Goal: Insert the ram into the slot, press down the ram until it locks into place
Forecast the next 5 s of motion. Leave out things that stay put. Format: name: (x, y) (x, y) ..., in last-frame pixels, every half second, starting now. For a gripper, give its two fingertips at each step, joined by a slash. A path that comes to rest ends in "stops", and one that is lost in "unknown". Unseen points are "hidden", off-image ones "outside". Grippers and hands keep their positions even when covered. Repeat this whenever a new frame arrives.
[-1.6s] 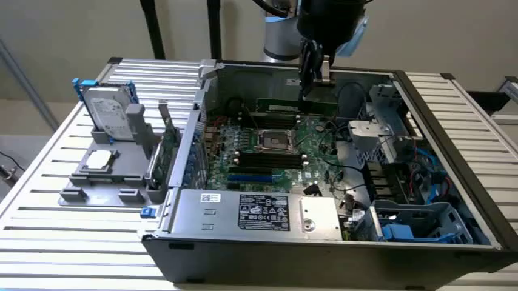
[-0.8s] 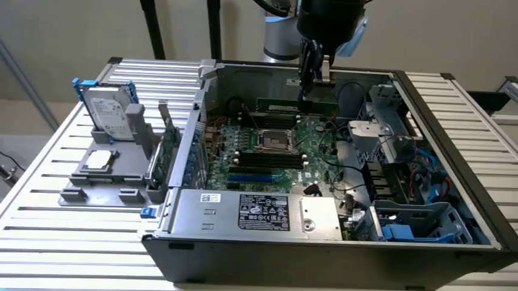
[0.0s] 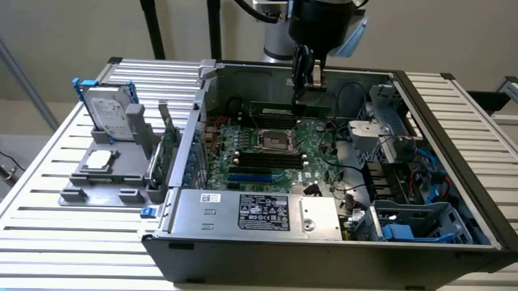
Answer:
green RAM stick: (291, 110) (287, 114) (283, 118) (280, 122) (279, 126) (278, 129) (278, 132) (277, 136) (276, 139) (275, 142) (275, 145)
black robot gripper: (294, 105)/(294, 103) (290, 110)/(290, 107) (287, 114)/(287, 112) (283, 119)/(283, 116) (282, 123)/(282, 120) (282, 126)/(282, 124) (281, 130)/(281, 127) (281, 133)/(281, 131) (280, 137)/(280, 134) (280, 140)/(280, 137) (279, 143)/(279, 140)

